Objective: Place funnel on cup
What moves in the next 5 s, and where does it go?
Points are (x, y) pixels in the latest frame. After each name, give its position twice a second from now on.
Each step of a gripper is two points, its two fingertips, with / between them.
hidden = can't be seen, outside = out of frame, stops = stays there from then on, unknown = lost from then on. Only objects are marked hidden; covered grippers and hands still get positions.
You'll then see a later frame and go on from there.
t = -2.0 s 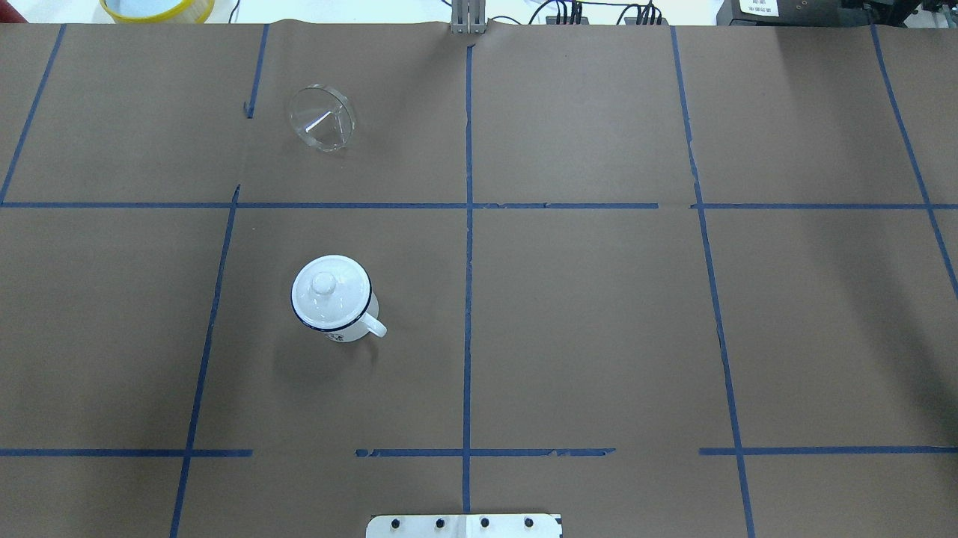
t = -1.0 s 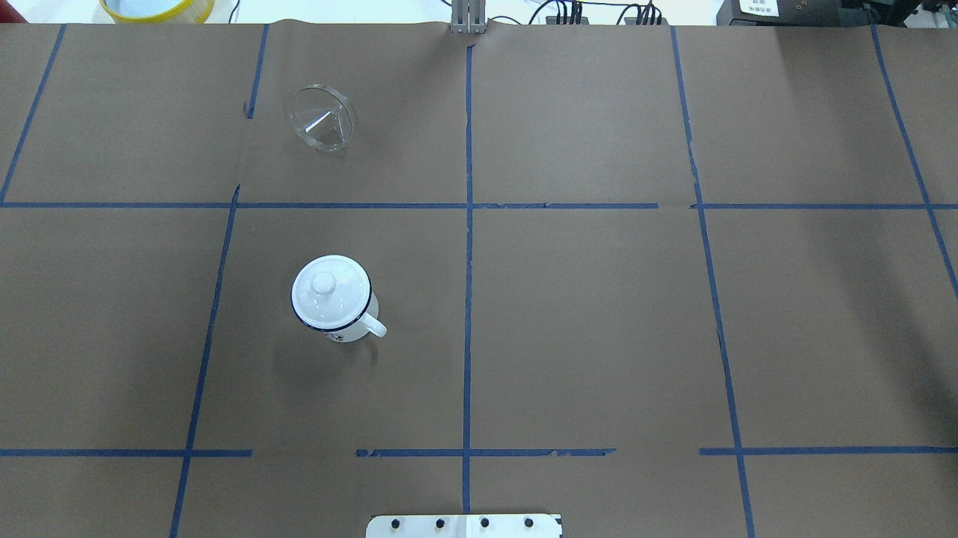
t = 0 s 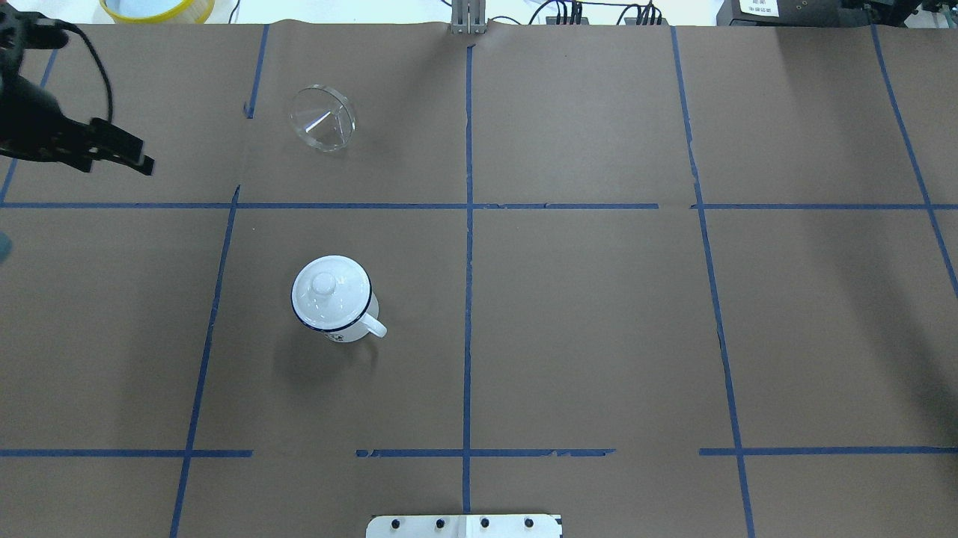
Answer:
white round lid: (331, 291) (331, 291) (331, 291) (331, 291) (331, 291) (331, 291) (331, 291) (327, 290) (298, 275) (237, 303) (231, 326)
robot's left gripper: (88, 166)/(145, 169) (236, 239)/(297, 230) (286, 279)/(348, 267) (294, 291)/(355, 281) (293, 293)/(352, 283) (298, 290)/(358, 281) (305, 290)/(353, 283) (311, 289)/(336, 286) (282, 272)/(309, 272) (199, 301)/(224, 304) (214, 327)/(236, 329)

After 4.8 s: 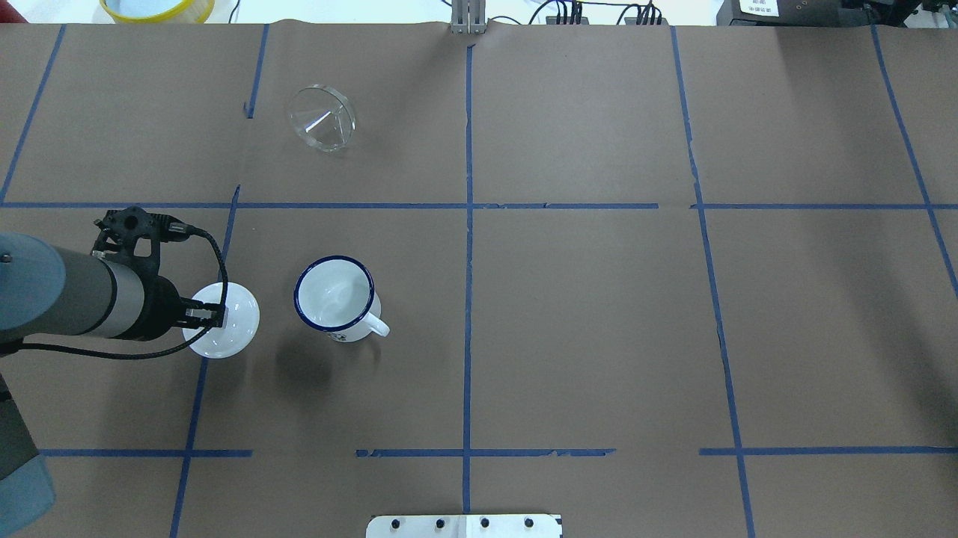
white round lid: (220, 320) (240, 332) stops
robot's left gripper: (201, 318)/(224, 320) (225, 331)/(246, 333) (226, 333)/(248, 335) (215, 330)/(258, 333) (222, 273)/(279, 258) (278, 185)/(313, 141) (313, 121)/(326, 69) (312, 113)/(320, 67) (318, 97)/(321, 84) (327, 70)/(328, 68) (353, 53)/(354, 51)

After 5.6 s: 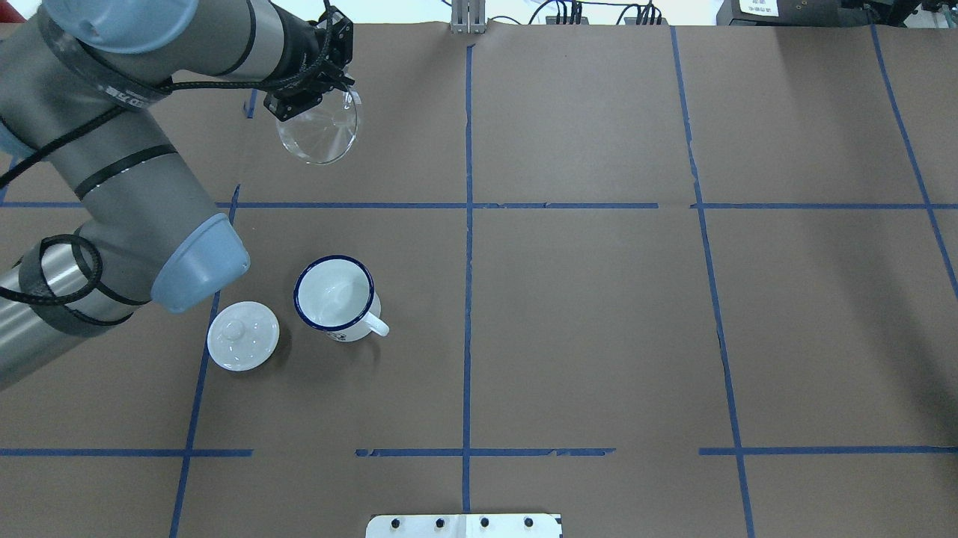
clear glass funnel: (317, 123) (287, 202) (318, 255) (328, 276) (330, 286) stops
robot's left gripper: (338, 98)/(340, 96) (328, 185)/(331, 184) (359, 249)/(362, 248) (363, 267)/(366, 266) (367, 281)/(371, 280) (354, 284)/(385, 278) (268, 255)/(332, 255) (79, 196)/(138, 215) outside outside outside

